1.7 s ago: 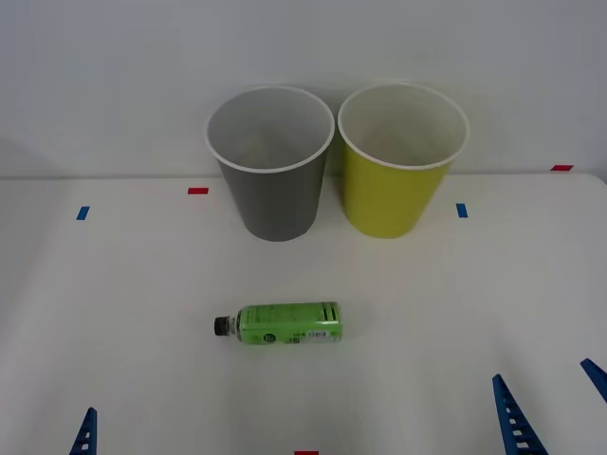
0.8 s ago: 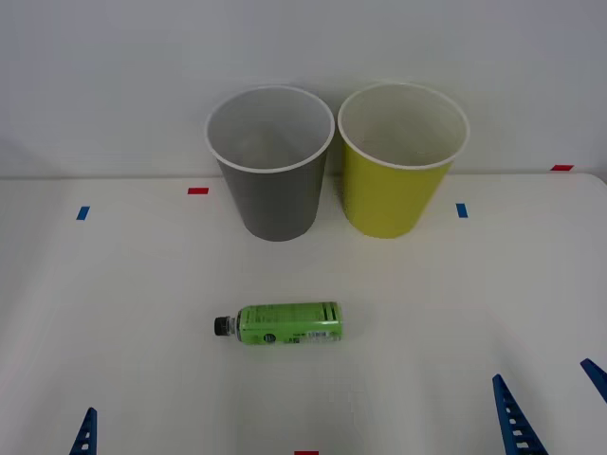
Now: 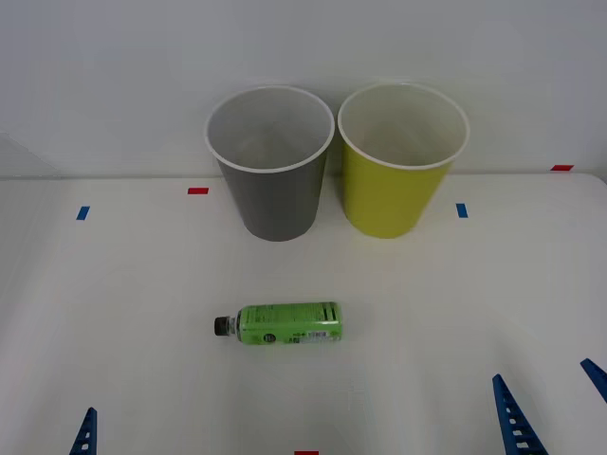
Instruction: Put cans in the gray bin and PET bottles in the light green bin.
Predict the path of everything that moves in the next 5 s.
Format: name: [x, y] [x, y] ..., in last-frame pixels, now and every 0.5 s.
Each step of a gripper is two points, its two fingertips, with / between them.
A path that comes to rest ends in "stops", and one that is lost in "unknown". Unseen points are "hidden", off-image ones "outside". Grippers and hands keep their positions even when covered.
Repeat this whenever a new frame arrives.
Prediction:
robot's left gripper: [87, 414]/outside [87, 414]/outside [87, 414]/outside [92, 422]/outside [132, 409]/[47, 391] [181, 412]/[114, 366] [219, 412]/[170, 352] [229, 394]/[194, 329] [254, 373]/[228, 306] [259, 363]/[244, 296] [266, 357]/[250, 290]

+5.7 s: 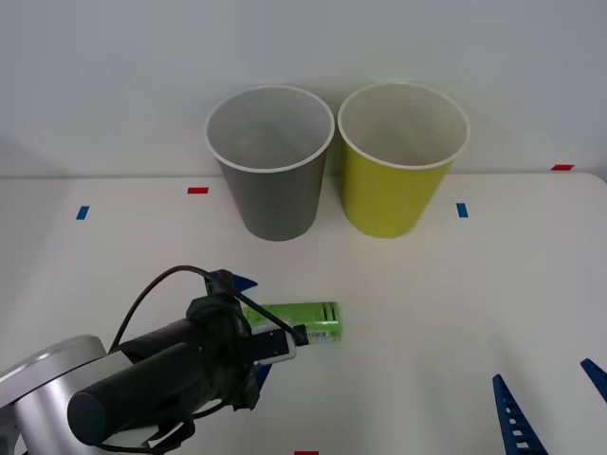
green PET bottle with black cap: [282, 323] [282, 323] [282, 323] [282, 323] [282, 323] [282, 323] [282, 323] [282, 324] [278, 316] [251, 305] [221, 277]
robot's left gripper: [271, 355]/[255, 288] [288, 348]/[276, 284] [290, 347]/[282, 284] [295, 345]/[289, 282] [303, 347]/[302, 285] [316, 351]/[313, 289] [310, 354]/[309, 296] [311, 334]/[311, 320] [310, 323]/[308, 312] [277, 293]/[270, 283] [249, 261]/[238, 252]

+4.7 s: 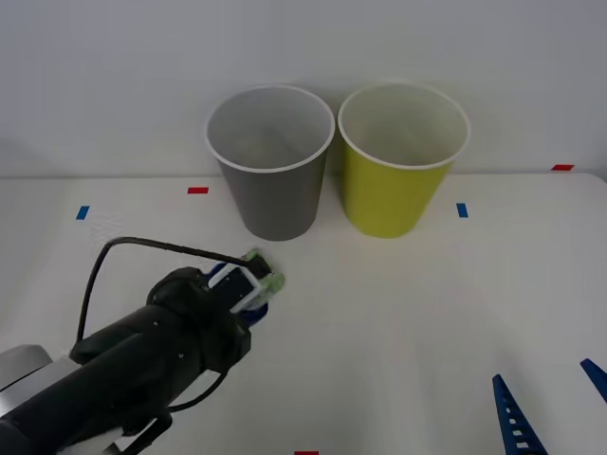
green PET bottle with black cap: [229, 303] [215, 254] [194, 221] [170, 183] [139, 133] [184, 87] [257, 42] [329, 0] [396, 0] [432, 4] [431, 12]
robot's left gripper: [255, 288]/[246, 278] [243, 232]/[232, 224] [222, 196]/[209, 189] [196, 139]/[183, 135] [161, 104]/[147, 100] [192, 23]/[175, 17] outside outside outside outside outside

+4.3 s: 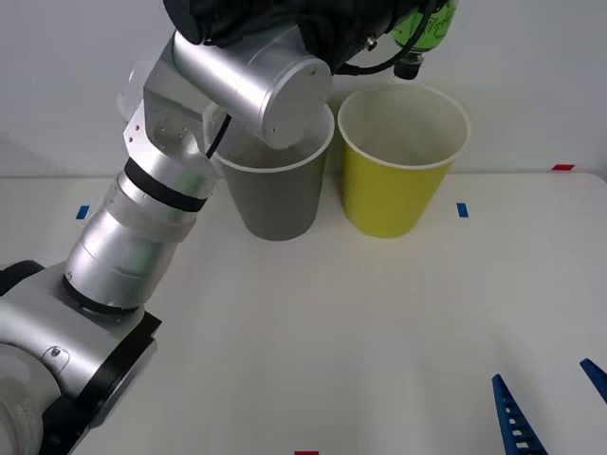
green PET bottle with black cap: [432, 0] [431, 8] [430, 17] [431, 24] [434, 28] [408, 117] [401, 168] stops
robot's left gripper: outside outside outside outside outside outside outside [408, 7]/outside [283, 44]/[207, 14] [206, 108]/[117, 82] [171, 159]/[80, 136]

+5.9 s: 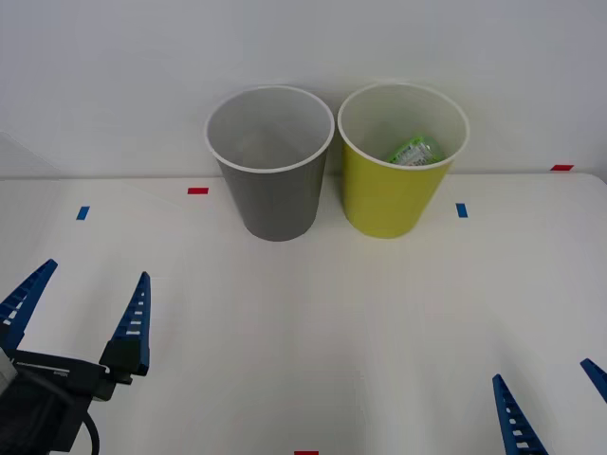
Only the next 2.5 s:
robot's left gripper: [141, 276]/[56, 264] [123, 365]/[36, 357] [91, 417]/outside [90, 423]/outside stops

